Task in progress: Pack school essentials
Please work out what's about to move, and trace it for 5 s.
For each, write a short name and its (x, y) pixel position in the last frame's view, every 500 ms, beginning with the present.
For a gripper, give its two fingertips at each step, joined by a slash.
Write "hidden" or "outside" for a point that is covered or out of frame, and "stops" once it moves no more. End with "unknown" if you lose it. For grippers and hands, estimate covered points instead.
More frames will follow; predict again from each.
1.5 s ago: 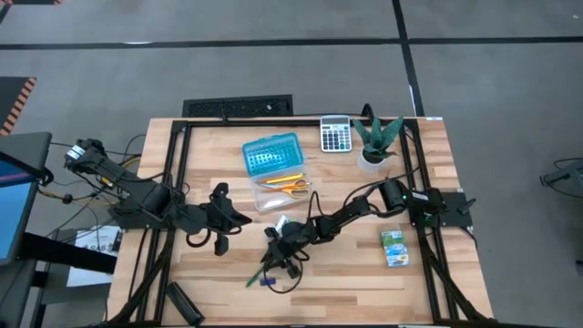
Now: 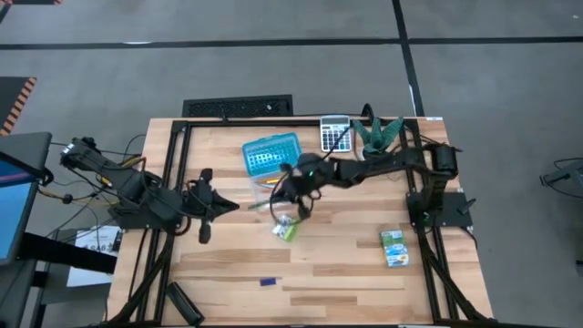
green pen: (266, 202) (271, 201) (277, 199) (280, 199) (280, 201) stops
robot's left gripper: (239, 206)/(239, 206) (235, 200)/(235, 200) (235, 200)/(235, 200) (235, 200)/(235, 200) (235, 200)/(235, 200) (235, 198)/(235, 198) stops
robot's right gripper: (272, 203)/(271, 201) (282, 186)/(282, 184) (282, 190)/(281, 187) (283, 189)/(282, 180) (306, 184)/(306, 178) (302, 188)/(301, 183) (295, 184)/(294, 180) (301, 187)/(301, 183) (301, 187)/(301, 184) (303, 184)/(303, 183) (296, 183)/(296, 182)

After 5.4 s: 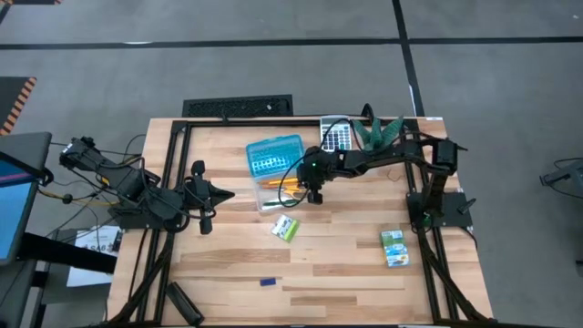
small blue eraser: (268, 282) (268, 282) (268, 282) (268, 282) (268, 282) (268, 282) (268, 280) (272, 271) (279, 261) stops
robot's right gripper: (298, 186)/(298, 183) (294, 190)/(294, 182) (293, 230)/(289, 219) (280, 268)/(275, 256) (266, 289)/(261, 276) (269, 288)/(265, 277) (269, 278)/(269, 276) (266, 265)/(265, 263) (264, 222)/(264, 222) (269, 268)/(264, 260) (277, 274)/(269, 265)

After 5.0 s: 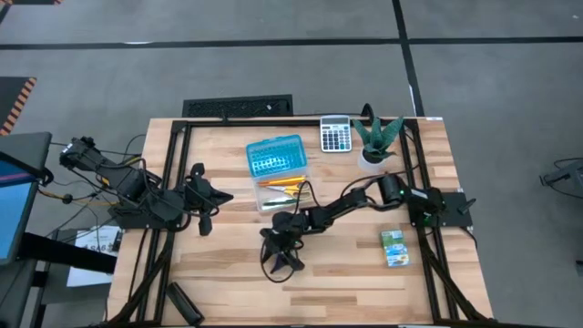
robot's left gripper: (233, 197)/(233, 197) (233, 197)/(233, 197) (233, 197)/(233, 197) (232, 195)/(232, 195) (232, 195)/(232, 195) (232, 195)/(232, 195) (232, 195)/(232, 195) (232, 195)/(232, 195) (232, 195)/(232, 195) (231, 187)/(232, 188) (230, 182)/(232, 188)
robot's right gripper: (277, 274)/(269, 265) (290, 275)/(282, 265) (303, 273)/(297, 261) (309, 272)/(305, 258) (300, 276)/(296, 262) (298, 275)/(294, 262) (298, 274)/(294, 260) (298, 274)/(294, 260) (297, 274)/(293, 260) (296, 282)/(289, 265) (292, 272)/(287, 255)

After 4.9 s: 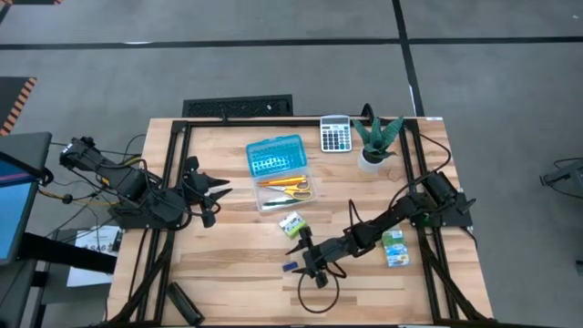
small blue eraser: (290, 266) (290, 266) (290, 266) (290, 266) (290, 267) (285, 256) (275, 225) (270, 198) (266, 192) stops
robot's right gripper: (292, 272)/(286, 255) (291, 272)/(286, 255) (290, 273)/(285, 255) (289, 278)/(285, 262) (289, 272)/(288, 266) (287, 270)/(286, 266) (277, 246)/(277, 242) (270, 190)/(270, 187) (258, 193)/(258, 189) (261, 196)/(260, 182) (320, 239)/(315, 226)

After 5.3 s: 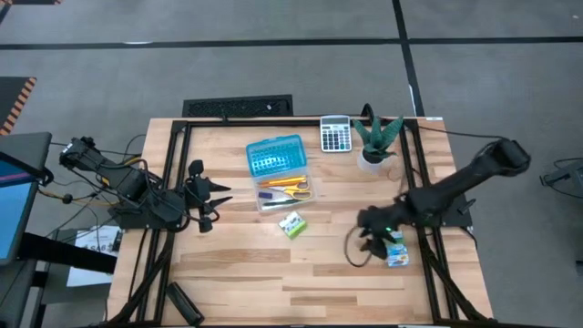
crayon box: (394, 248) (394, 248) (394, 248) (393, 245) (391, 242) (391, 241) (384, 241) (360, 223) (327, 176) (303, 180) (276, 193)
robot's right gripper: (358, 250)/(358, 237) (396, 269)/(399, 254) (408, 271)/(411, 255) (397, 268)/(400, 252) (389, 265)/(391, 250) (390, 256)/(392, 249) (391, 249)/(391, 249) (366, 226)/(366, 226) (332, 178)/(332, 178) (309, 179)/(309, 179) (284, 197)/(284, 197)

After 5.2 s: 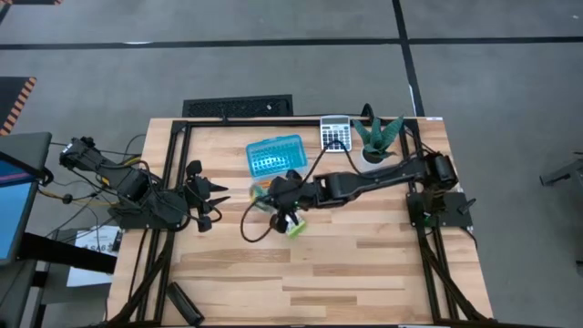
crayon box: (265, 199) (271, 196) (276, 195) (280, 199) (283, 202) stops
small green and white box: (292, 225) (292, 225) (292, 225) (292, 225) (292, 227) (292, 228) (292, 228) (292, 228) (292, 228) (292, 228) (288, 236)
robot's right gripper: (268, 202)/(268, 202) (265, 196)/(265, 196) (281, 190)/(281, 190) (283, 194)/(283, 194) (296, 200)/(298, 198) (296, 201)/(301, 196) (306, 252)/(302, 240) (296, 248)/(292, 236) (300, 241)/(296, 229) (301, 233)/(300, 230) (286, 240)/(286, 240)

